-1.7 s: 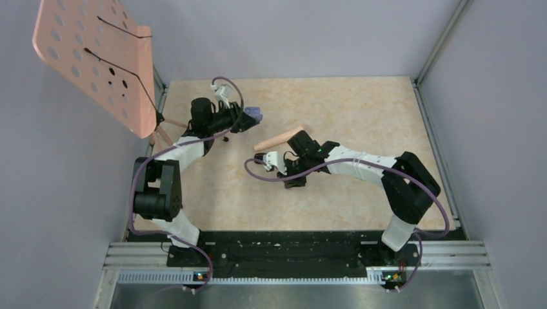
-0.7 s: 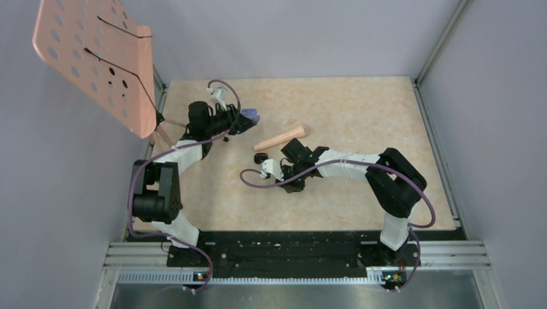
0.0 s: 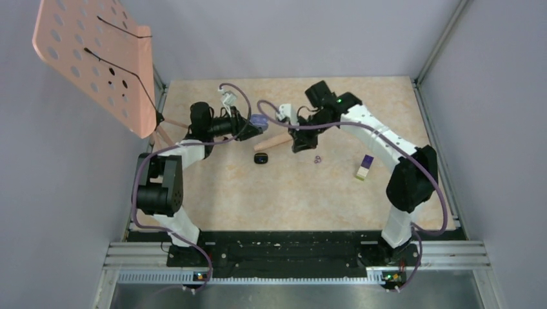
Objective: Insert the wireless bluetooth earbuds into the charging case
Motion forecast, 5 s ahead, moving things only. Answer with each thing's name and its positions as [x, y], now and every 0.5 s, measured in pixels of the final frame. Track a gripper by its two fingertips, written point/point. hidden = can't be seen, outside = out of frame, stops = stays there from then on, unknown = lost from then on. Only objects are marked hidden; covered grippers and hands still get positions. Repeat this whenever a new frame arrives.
lavender charging case: [259, 123] [275, 134] [281, 141] [284, 142] [285, 143] stops
first purple earbud: hidden [290, 148] [288, 148] [283, 143] [281, 142] stops
robot's left gripper: [260, 128]/[262, 131] [274, 136]/[274, 141] [281, 149]/[279, 155] [285, 145]/[282, 151] [285, 146]/[283, 152] [285, 146]/[283, 152] [286, 147]/[283, 154] stops
robot's right gripper: [293, 151]/[293, 151] [294, 150]/[294, 150] [287, 147]/[287, 147] [282, 143]/[282, 143] stops

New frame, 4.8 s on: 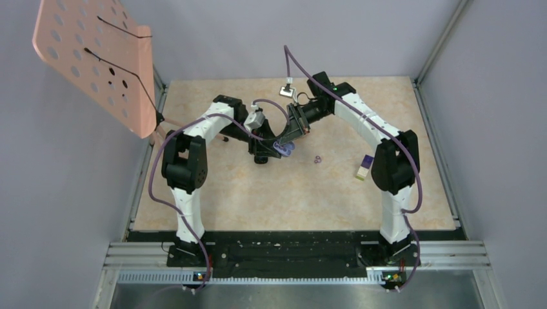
lavender charging case: [285, 148] [285, 147] [285, 146] [285, 146] [285, 147] [285, 147] [283, 146] [286, 136] [292, 107] [295, 93] [289, 115]
first purple earbud: [279, 145] [279, 145] [279, 145] [279, 145] [279, 145] [279, 145] [278, 145] [281, 135] [288, 107] [291, 94] [285, 117]
robot's left gripper: [284, 150]/[282, 156] [284, 150]/[282, 156] [285, 149]/[283, 155] [285, 150]/[282, 156] [285, 150]/[282, 156] [285, 150]/[282, 156] [284, 150]/[282, 156] [285, 148]/[282, 154] [294, 112]/[291, 118] [297, 95]/[297, 100] [290, 125]/[290, 130]
robot's right gripper: [279, 144]/[279, 144] [279, 136]/[279, 136] [289, 132]/[290, 129] [283, 141]/[284, 135] [285, 143]/[286, 136] [284, 145]/[286, 136] [282, 147]/[285, 137] [289, 136]/[291, 127] [316, 106]/[322, 100] [332, 129]/[338, 126] [326, 151]/[329, 150]

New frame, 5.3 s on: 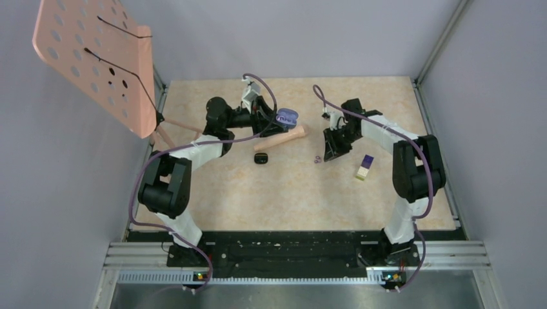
lavender charging case: [286, 119] [283, 118] [280, 116] [278, 116] [276, 115] [276, 116] [275, 116] [273, 116] stops
first purple earbud: [282, 120] [279, 120] [275, 118] [274, 118] [272, 117] [272, 118] [271, 118] [269, 118] stops
robot's left gripper: [288, 123]/[288, 129] [286, 123]/[286, 128] [281, 122]/[281, 126] [279, 122]/[280, 126] [278, 121]/[279, 125] [277, 121]/[279, 125] [276, 123]/[277, 127] [275, 121]/[276, 125] stops
robot's right gripper: [325, 160]/[328, 159] [320, 157]/[324, 155] [324, 163]/[323, 161] [321, 170]/[320, 168] [322, 165]/[320, 163] [322, 161]/[319, 159] [321, 157]/[320, 156] [309, 169]/[308, 167] [321, 158]/[321, 156] [308, 165]/[308, 165] [308, 167]/[307, 166]

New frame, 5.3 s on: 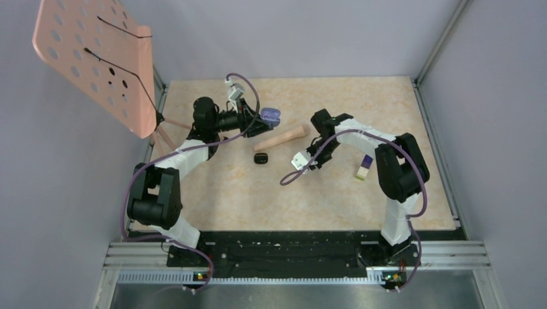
robot's right gripper: [313, 166]/[311, 164] [313, 163]/[310, 161] [312, 159]/[310, 157] [310, 158]/[309, 158] [297, 163]/[297, 162] [298, 162]/[299, 160] [302, 161]/[301, 160] [299, 168]/[298, 167] [298, 169]/[297, 168] stops

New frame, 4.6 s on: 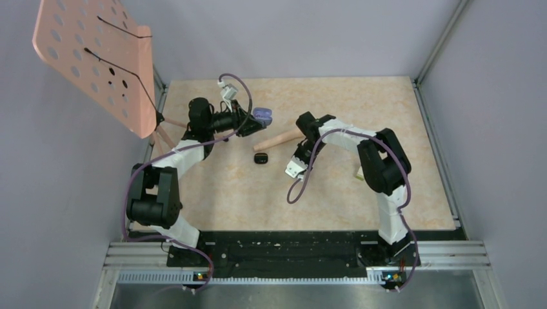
lavender charging case: [262, 117] [260, 115] [259, 115] [268, 118] [277, 125] stops
first purple earbud: [258, 119] [256, 117] [255, 117] [264, 119] [273, 126] stops
second purple earbud: hidden hidden hidden [293, 125] [288, 125] [283, 129] stops
robot's left gripper: [263, 122]/[266, 125] [261, 121]/[264, 124] [261, 121]/[263, 124] [270, 120]/[270, 126] [279, 129]/[278, 135] [281, 133]/[280, 139] stops
robot's right gripper: [296, 167]/[294, 166] [295, 165]/[294, 165] [307, 168]/[307, 168] [303, 138]/[303, 138] [291, 121]/[291, 121] [281, 133]/[281, 133] [282, 130]/[282, 130] [285, 134]/[285, 134] [285, 133]/[285, 133] [284, 131]/[283, 131] [282, 126]/[282, 127]

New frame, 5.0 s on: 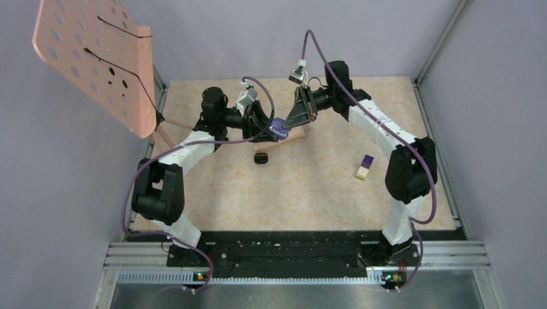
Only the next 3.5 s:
lavender charging case: [279, 128] [281, 125] [281, 120] [281, 119] [284, 121] [301, 148] [315, 172] [313, 169]
robot's left gripper: [281, 133]/[279, 139] [281, 130]/[280, 135] [283, 124]/[282, 130] [283, 123]/[282, 129] [285, 120]/[286, 124] [301, 153]/[301, 156] [311, 176]/[313, 179] [297, 129]/[306, 142]
robot's right gripper: [282, 127]/[282, 127] [288, 105]/[286, 103] [300, 114]/[307, 94] [287, 133]/[291, 113] [289, 131]/[297, 108] [343, 128]/[365, 119] [343, 129]/[364, 123] [351, 104]/[376, 101]

